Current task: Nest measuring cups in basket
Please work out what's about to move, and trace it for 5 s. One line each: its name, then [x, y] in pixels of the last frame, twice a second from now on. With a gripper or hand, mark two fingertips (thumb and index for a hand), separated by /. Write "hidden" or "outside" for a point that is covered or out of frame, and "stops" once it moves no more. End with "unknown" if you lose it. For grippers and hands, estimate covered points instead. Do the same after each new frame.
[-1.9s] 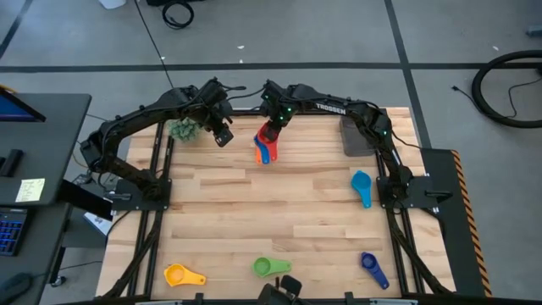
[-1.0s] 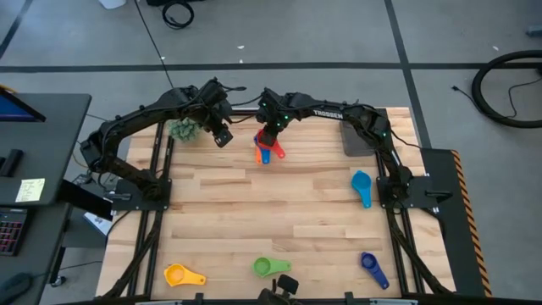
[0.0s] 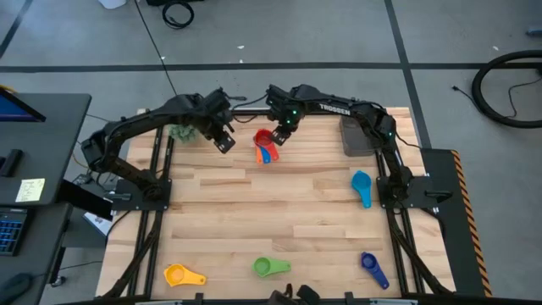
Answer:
robot's left gripper: [225, 140]/[228, 144] [242, 153]/[245, 156] [249, 159]/[251, 162] [259, 153]/[261, 156] [253, 153]/[256, 156] [236, 152]/[238, 155] [232, 146]/[235, 149] stops
robot's right gripper: [281, 139]/[282, 138] [283, 149]/[285, 147] [281, 152]/[282, 151] [272, 153]/[273, 152] [276, 151]/[277, 149] [308, 146]/[309, 144] [319, 146]/[320, 145] [355, 169]/[356, 167] [358, 186]/[363, 181] [354, 190]/[358, 186] [353, 191]/[357, 186]

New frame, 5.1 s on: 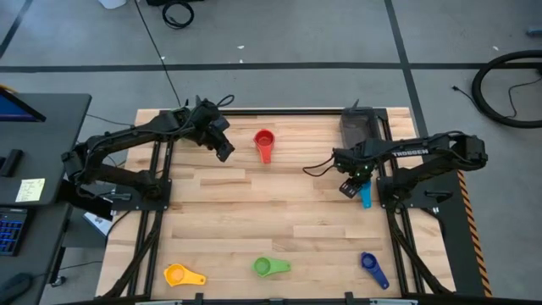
light blue measuring cup: [362, 186] [351, 177] [339, 168] [304, 149] [274, 132] [270, 139] stops
robot's right gripper: [353, 190]/[357, 186] [347, 184]/[347, 183] [330, 171]/[330, 171] [293, 152]/[293, 151] [261, 137]/[262, 136] [261, 144]/[261, 144] [263, 148]/[265, 145] [263, 145]/[264, 142] [264, 140]/[265, 138] [260, 132]/[260, 132] [264, 137]/[264, 137]

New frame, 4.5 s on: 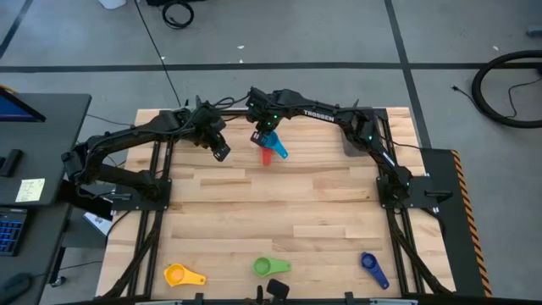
robot's left gripper: [224, 142]/[227, 146] [223, 143]/[227, 146] [232, 147]/[235, 150] [249, 156]/[252, 159] [255, 156]/[258, 159] [262, 160]/[264, 163] [266, 158]/[268, 161] [261, 159]/[263, 162] [255, 156]/[257, 159] [244, 173]/[246, 175] [204, 207]/[205, 210]
robot's right gripper: [260, 132]/[260, 132] [264, 137]/[264, 137] [276, 134]/[276, 134] [290, 142]/[290, 142] [289, 151]/[289, 151] [284, 155]/[284, 155] [277, 158]/[277, 158] [288, 153]/[288, 153] [310, 159]/[310, 159] [331, 174]/[331, 174] [333, 178]/[333, 178]

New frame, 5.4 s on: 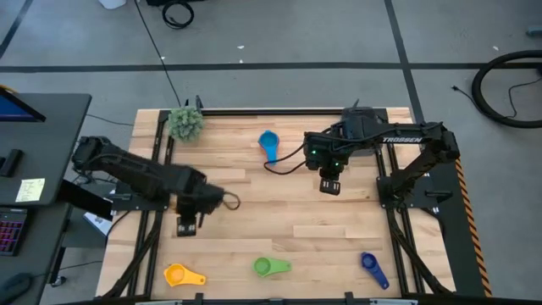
yellow measuring cup: [182, 275] [182, 275] [182, 275] [182, 275] [182, 275] [186, 268] [197, 240] [213, 201] [232, 159] [252, 128] [255, 126]
robot's left gripper: [187, 223]/[187, 227] [183, 247]/[183, 248] [175, 255]/[176, 262] [176, 259]/[176, 268] [180, 261]/[179, 270] [181, 266]/[181, 267] [188, 231]/[188, 231] [207, 192]/[207, 193] [232, 143]/[232, 144] [254, 118]/[254, 118] [259, 115]/[259, 115]
robot's right gripper: [323, 182]/[323, 182] [323, 183]/[323, 183] [326, 184]/[326, 184] [326, 184]/[326, 184] [326, 184]/[326, 184] [326, 184]/[326, 184] [325, 182]/[325, 182] [321, 175]/[321, 175] [313, 163]/[313, 163] [303, 136]/[303, 136] [290, 135]/[292, 133]

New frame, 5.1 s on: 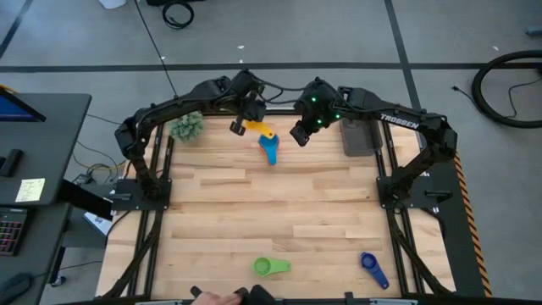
yellow measuring cup: [256, 125] [264, 127] [270, 127] [272, 126] [273, 125] [276, 123] [279, 122] [278, 119] [278, 115] stops
human hand: [239, 297]/[204, 293] [249, 298]/[216, 293] [258, 300]/[225, 294] [260, 301]/[228, 295] [260, 301]/[228, 295] [264, 302]/[231, 295] [263, 303]/[231, 297] [257, 299]/[225, 297] [252, 295]/[219, 297] [246, 297]/[215, 300] [241, 296]/[211, 301]
robot's left gripper: [261, 113]/[260, 114] [266, 110]/[266, 110] [280, 112]/[280, 112] [278, 114]/[277, 114] [279, 112]/[278, 112] [283, 110]/[282, 111] [284, 111]/[284, 112] [279, 101]/[279, 103] [279, 90]/[278, 93] [274, 89]/[273, 93] [268, 92]/[267, 96]

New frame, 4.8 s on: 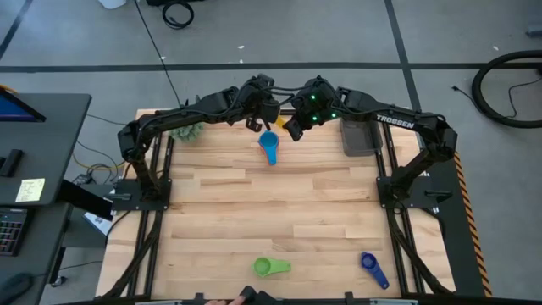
yellow measuring cup: [275, 114] [275, 114] [275, 114] [275, 114] [275, 114] [275, 114] [275, 114] [274, 108] [262, 100] [265, 109] [268, 119]
robot's left gripper: [270, 94]/[269, 97] [267, 90]/[267, 93] [269, 90]/[268, 94] [272, 92]/[272, 94] [272, 88]/[269, 95] [271, 86]/[269, 93] [264, 94]/[261, 101] [242, 85]/[243, 94] [201, 89]/[205, 98] [176, 96]/[180, 105] [168, 96]/[174, 105]
robot's right gripper: [283, 129]/[283, 129] [282, 129]/[282, 129] [282, 130]/[283, 130] [282, 131]/[283, 131] [282, 130]/[283, 130] [282, 129]/[282, 129] [284, 131]/[284, 130] [282, 126]/[282, 125] [265, 117]/[266, 117] [258, 120]/[258, 120] [267, 131]/[267, 131]

